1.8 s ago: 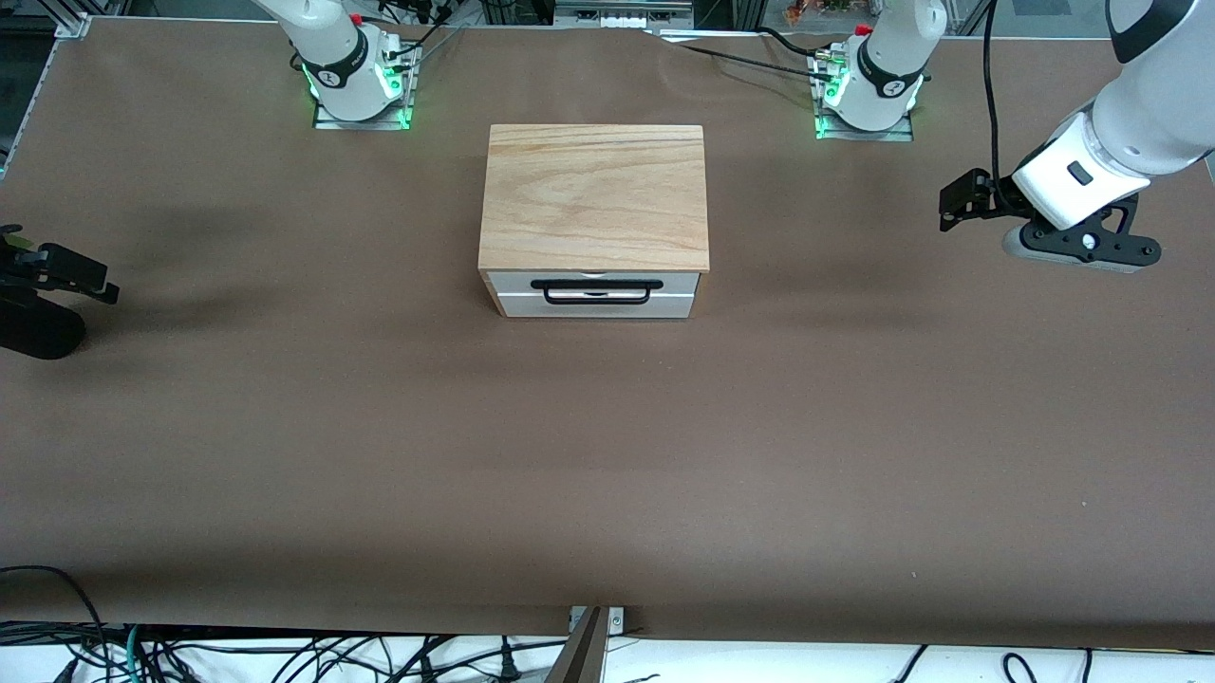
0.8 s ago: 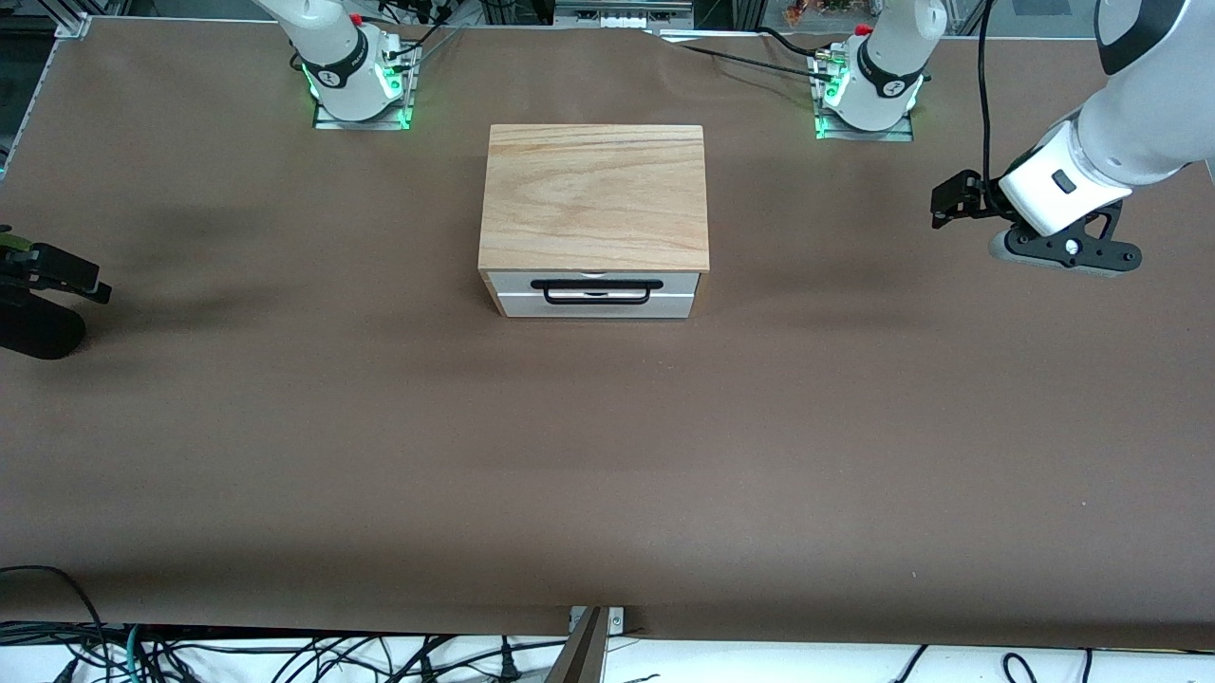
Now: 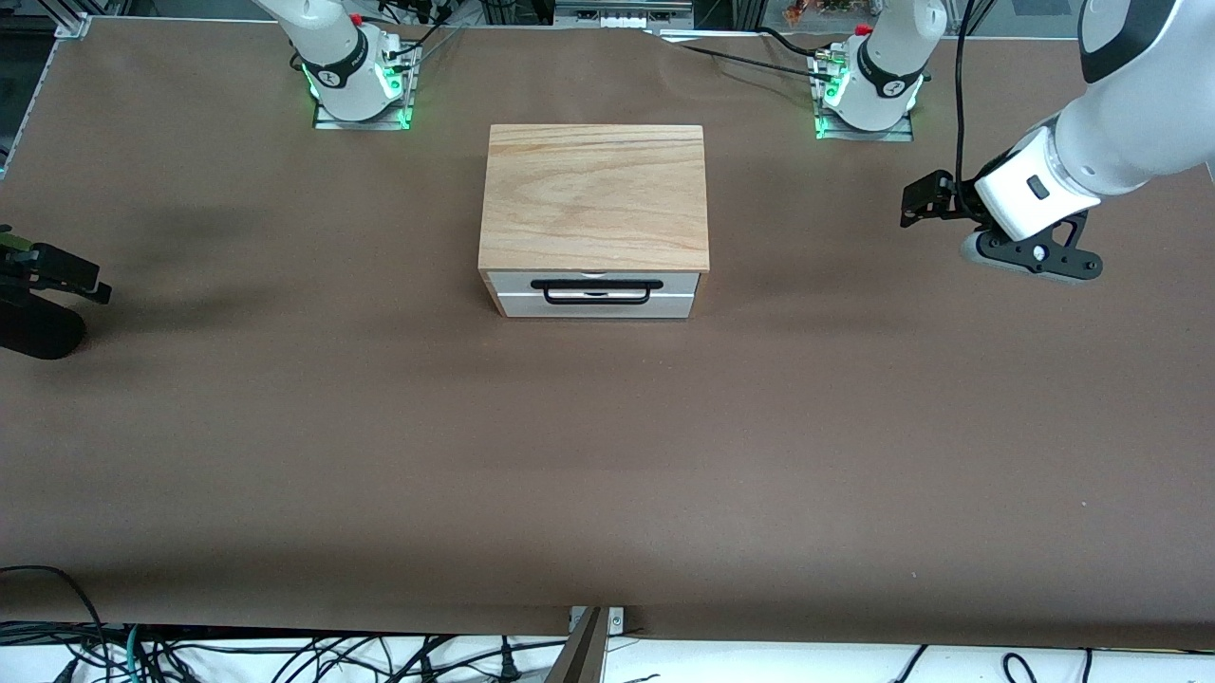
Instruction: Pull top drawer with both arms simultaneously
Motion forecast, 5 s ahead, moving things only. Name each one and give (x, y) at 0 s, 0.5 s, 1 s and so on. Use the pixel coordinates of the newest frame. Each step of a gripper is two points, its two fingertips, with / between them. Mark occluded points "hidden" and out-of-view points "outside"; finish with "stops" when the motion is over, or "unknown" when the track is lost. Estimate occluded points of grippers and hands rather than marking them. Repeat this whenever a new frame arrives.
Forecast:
robot's left gripper: (905, 220)/(971, 235) (903, 222)/(969, 237) (864, 216)/(922, 237) (760, 255)/(784, 283) (671, 291)/(672, 322) (644, 298)/(644, 314) (628, 293)/(628, 301) stops
robot's right gripper: (29, 298)/(104, 296) (29, 298)/(104, 296) (54, 303)/(127, 300) (199, 336)/(250, 328) (304, 361)/(323, 360) (407, 365)/(408, 356) (506, 343)/(503, 329) (541, 332)/(538, 315) (576, 319)/(576, 302) (571, 317)/(568, 299) (566, 305)/(564, 298)

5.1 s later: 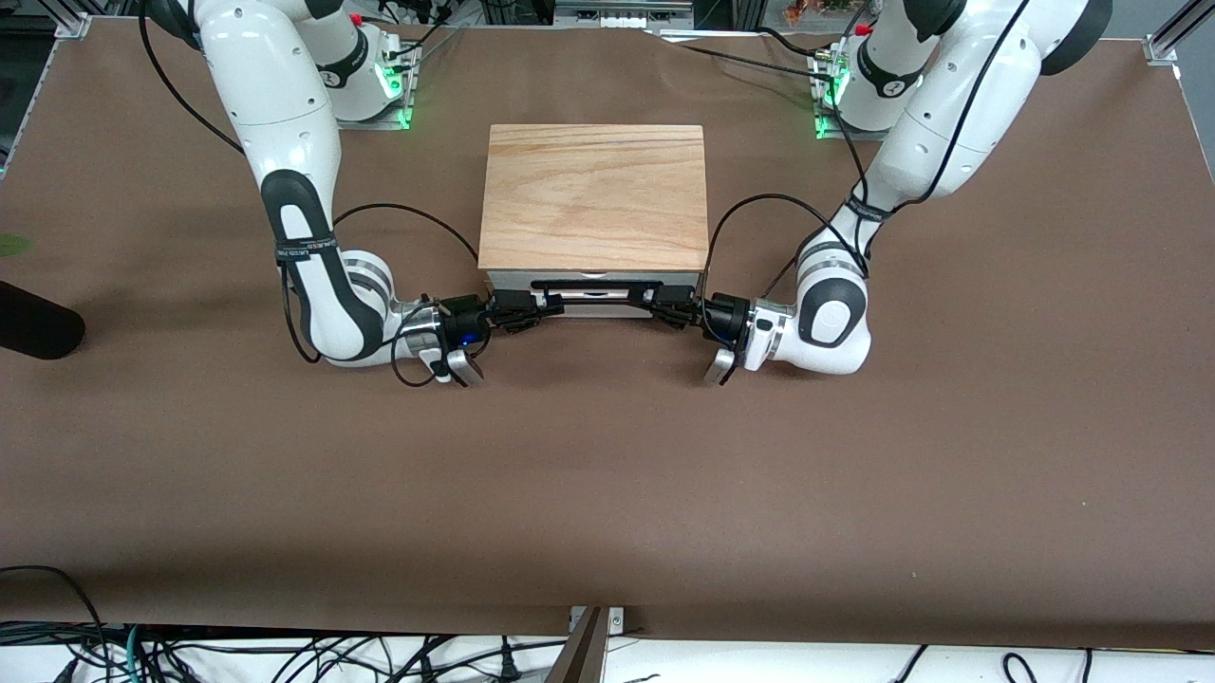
white-fronted wooden top drawer with black handle: (594, 226) (594, 227) (593, 245) (592, 264) (592, 277) (591, 288) (590, 299) stops
robot's left gripper: (628, 293)/(628, 297) (628, 293)/(628, 297) (627, 303)/(627, 307) (625, 335)/(625, 338) (622, 362)/(623, 365) (619, 378)/(620, 381) (613, 366)/(617, 377) (629, 368)/(636, 385) (665, 360)/(679, 382) (737, 347)/(764, 383) (865, 307)/(910, 348)
robot's right gripper: (565, 305)/(564, 299) (565, 304)/(564, 300) (563, 314)/(563, 310) (560, 346)/(560, 343) (556, 373)/(555, 369) (553, 393)/(552, 389) (504, 446)/(500, 432) (460, 459)/(463, 445) (423, 454)/(438, 458) (354, 424)/(390, 429) (189, 388)/(254, 387)

